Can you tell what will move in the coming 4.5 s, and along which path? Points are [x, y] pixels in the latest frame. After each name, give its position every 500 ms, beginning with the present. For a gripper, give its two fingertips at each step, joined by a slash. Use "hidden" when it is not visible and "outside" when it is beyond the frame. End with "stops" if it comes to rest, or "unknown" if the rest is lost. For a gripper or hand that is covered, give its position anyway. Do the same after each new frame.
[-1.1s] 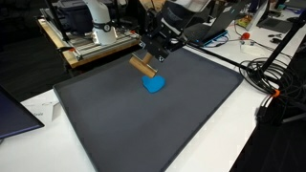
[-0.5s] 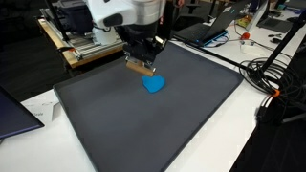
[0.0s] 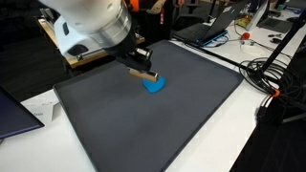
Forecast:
wooden roller: [143, 74] [146, 81] [150, 88] [153, 91] [155, 86] [158, 65] [161, 45] [164, 25] [171, 12] [178, 0]
gripper: [129, 61]/[140, 65] [131, 75]/[142, 80] [131, 79]/[142, 84] [127, 84]/[137, 90] [132, 75]/[142, 80] [132, 45]/[145, 49] [143, 11]/[158, 14] outside outside outside

